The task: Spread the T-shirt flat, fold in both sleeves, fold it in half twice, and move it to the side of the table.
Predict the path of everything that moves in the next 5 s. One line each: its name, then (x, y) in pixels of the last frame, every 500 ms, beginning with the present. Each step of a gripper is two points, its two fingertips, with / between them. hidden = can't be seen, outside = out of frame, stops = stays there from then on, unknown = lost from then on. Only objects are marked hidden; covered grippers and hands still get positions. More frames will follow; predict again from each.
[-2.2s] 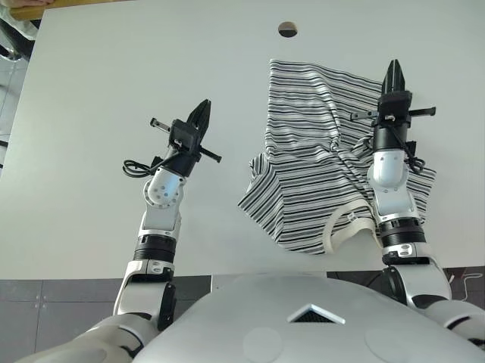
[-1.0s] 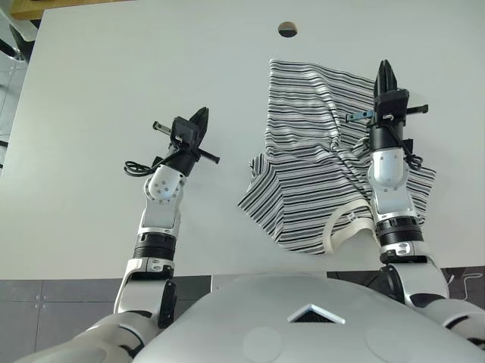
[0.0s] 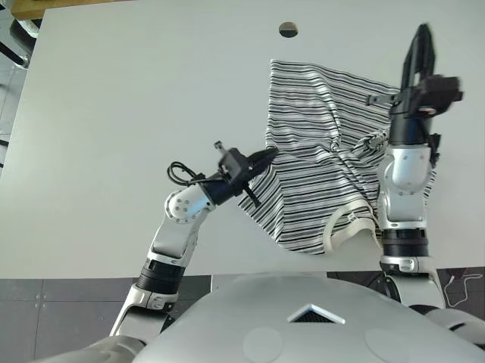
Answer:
black and white striped T-shirt: (335, 160) (330, 163) (309, 177) (305, 173) (281, 151) (278, 149) (278, 149) (278, 149) (279, 149) (281, 148) (284, 147)
left gripper: (276, 147)/(278, 150) (271, 206)/(271, 209) (240, 193)/(240, 196) (275, 100)/(275, 103) (233, 81)/(234, 84) (217, 96)/(224, 103) (176, 178)/(183, 186) (177, 197)/(186, 208) (190, 198)/(194, 205) (213, 191)/(214, 194) (245, 183)/(248, 189)
right gripper: (422, 24)/(427, 23) (451, 0)/(460, 0) (454, 3)/(461, 3) (442, 14)/(448, 14) (424, 17)/(429, 17) (415, 26)/(420, 26) (421, 45)/(425, 45) (432, 49)/(436, 49) (458, 73)/(463, 73) (444, 110)/(448, 108) (389, 142)/(397, 137)

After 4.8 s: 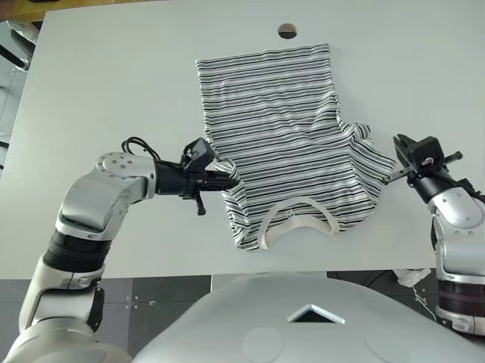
black and white striped T-shirt: (283, 147) (285, 147) (283, 147) (282, 146) (281, 146) (279, 146) (277, 145) (277, 144) (277, 159) (277, 167) (276, 133)
left gripper: (237, 180)/(239, 183) (257, 188)/(261, 197) (250, 186)/(253, 194) (242, 184)/(246, 190) (235, 183)/(239, 193) (226, 183)/(232, 204) (217, 184)/(225, 215) (248, 192)/(248, 220) (239, 219)/(238, 231) (223, 199)/(223, 203) (207, 101)/(210, 104)
right gripper: (394, 137)/(399, 134) (382, 150)/(394, 143) (364, 157)/(372, 152) (346, 165)/(351, 161) (341, 173)/(344, 167) (356, 183)/(359, 170) (370, 193)/(374, 173) (344, 199)/(344, 185) (344, 219)/(343, 215) (352, 205)/(352, 201) (358, 113)/(361, 108)

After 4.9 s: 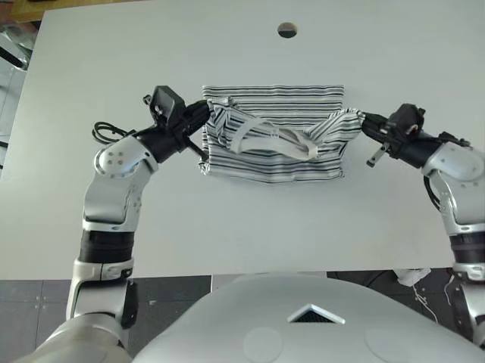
black and white striped T-shirt: (276, 134) (274, 129) (274, 127) (275, 129) (276, 132) (278, 138) (277, 157) (274, 178) stops
left gripper: (210, 103)/(212, 107) (198, 92)/(203, 95) (208, 99)/(214, 102) (254, 132)/(258, 135) (280, 154)/(282, 157) (262, 156)/(263, 159) (233, 152)/(235, 155) (226, 133)/(231, 139) (215, 211)/(217, 228) (231, 217)/(230, 238) (233, 224)/(231, 231)
right gripper: (357, 119)/(359, 115) (360, 87)/(367, 80) (351, 76)/(358, 68) (322, 97)/(325, 88) (311, 104)/(312, 97) (331, 112)/(331, 108) (332, 185)/(332, 181) (325, 172)/(326, 166) (348, 214)/(344, 199) (322, 220)/(315, 203) (330, 219)/(327, 213)

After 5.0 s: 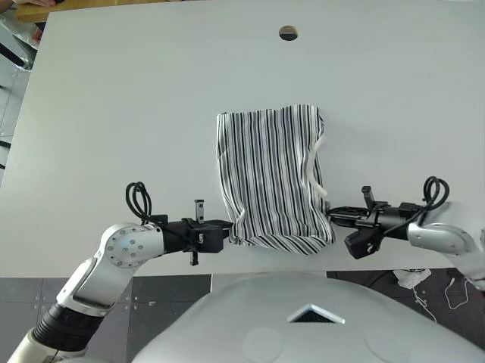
black and white striped T-shirt: (274, 179) (275, 186) (275, 189) (274, 189) (274, 180) (272, 157) (269, 147) (268, 145) (267, 144) (334, 108) (384, 93)
left gripper: (233, 224)/(231, 231) (237, 229)/(235, 236) (237, 229)/(235, 235) (236, 226)/(233, 233) (232, 202)/(231, 209) (222, 143)/(223, 148) (207, 115)/(214, 118) (185, 83)/(190, 84) (189, 84)/(193, 86) (196, 90)/(199, 92) (183, 92)/(187, 93)
right gripper: (330, 219)/(327, 213) (340, 214)/(338, 205) (344, 228)/(340, 216) (336, 238)/(330, 226) (327, 218)/(322, 209) (325, 171)/(326, 164) (330, 122)/(338, 116) (295, 133)/(299, 129) (264, 144)/(267, 140) (341, 108)/(343, 104) (362, 110)/(366, 107)

